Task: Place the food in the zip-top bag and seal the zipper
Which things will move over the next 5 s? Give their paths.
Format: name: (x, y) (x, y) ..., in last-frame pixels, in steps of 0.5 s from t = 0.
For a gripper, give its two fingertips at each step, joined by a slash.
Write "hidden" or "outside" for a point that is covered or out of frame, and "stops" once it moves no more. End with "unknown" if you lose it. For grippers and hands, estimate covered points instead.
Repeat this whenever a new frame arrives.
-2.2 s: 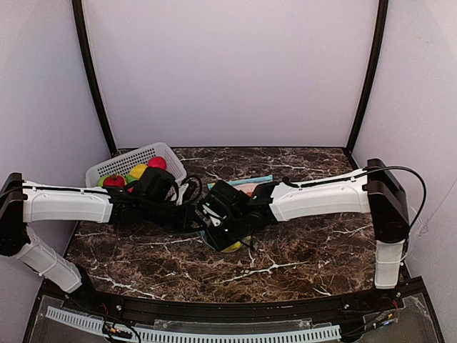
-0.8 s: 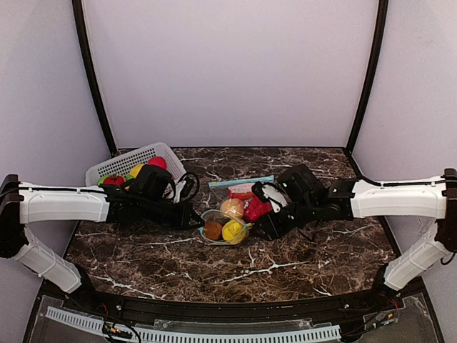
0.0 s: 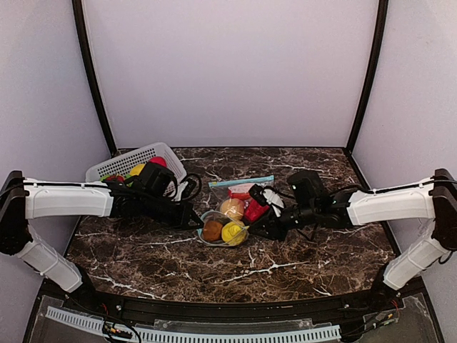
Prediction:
clear zip-top bag with blue zipper: (224, 229) (223, 229) (223, 227) (221, 225) (219, 225) (215, 230) (210, 241) (210, 246) (209, 247) stops
yellow toy pear: (233, 233) (233, 233) (232, 232) (231, 227) (230, 229) (229, 233) (224, 247) (221, 254) stops
brown toy potato: (212, 231) (211, 231) (211, 230) (210, 228) (209, 229) (207, 235) (202, 246) (200, 251) stops
left gripper: (203, 227)/(204, 224) (202, 227)/(203, 224) (202, 227)/(203, 224) (201, 227)/(202, 224) (200, 226)/(201, 223) (192, 227)/(193, 224) (182, 231)/(183, 228) (200, 235)/(209, 227) (224, 238)/(231, 230) (231, 240)/(234, 235) (232, 241)/(234, 237)
right gripper: (248, 228)/(249, 232) (248, 231)/(248, 236) (245, 229)/(246, 234) (241, 227)/(241, 234) (241, 224)/(242, 228) (238, 225)/(239, 229) (233, 238)/(234, 241) (231, 245)/(232, 249) stops

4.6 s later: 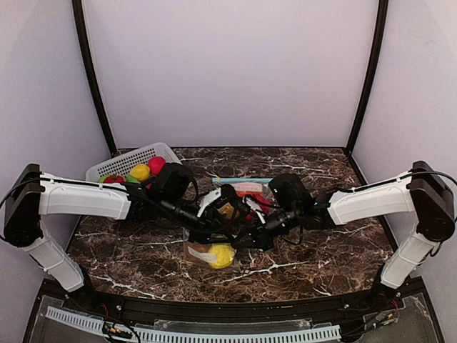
clear zip-top bag with blue zipper: (211, 249) (212, 250) (211, 249) (212, 248) (213, 245) (220, 244) (226, 242) (236, 238) (240, 235) (243, 231) (247, 226)
yellow toy pear: (221, 254) (222, 256) (222, 254) (224, 253) (230, 247) (237, 244) (243, 242) (248, 236) (251, 234) (255, 232) (259, 229)
brown toy potato: (200, 252) (201, 252) (200, 252) (202, 252) (205, 253) (212, 253) (218, 251) (225, 245) (228, 243) (231, 239) (236, 231)
left gripper: (231, 241)/(234, 237) (232, 241)/(234, 237) (233, 239)/(235, 236) (234, 238)/(236, 234) (231, 233)/(232, 230) (227, 233)/(228, 230) (221, 232)/(222, 229) (216, 231)/(217, 228) (213, 229)/(214, 225) (213, 226)/(214, 223) (214, 221)/(216, 216)
right gripper: (231, 243)/(232, 247) (231, 244)/(233, 247) (232, 242)/(233, 246) (234, 240)/(236, 244) (241, 232)/(243, 235) (249, 227)/(250, 230) (256, 224)/(257, 227) (263, 220)/(265, 223) (267, 218)/(269, 221) (271, 217)/(272, 220) (274, 214)/(276, 219)

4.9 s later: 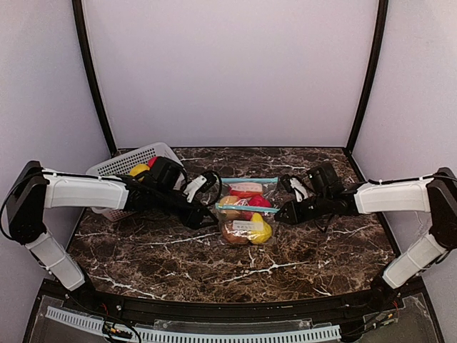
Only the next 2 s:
left gripper: (216, 224)/(218, 220) (196, 198)/(201, 192) (142, 178)/(147, 170) (107, 178)/(110, 170) (99, 186)/(101, 176)
right gripper: (274, 215)/(276, 219) (272, 209)/(281, 218) (304, 189)/(312, 197) (334, 176)/(341, 188) (341, 174)/(348, 189)

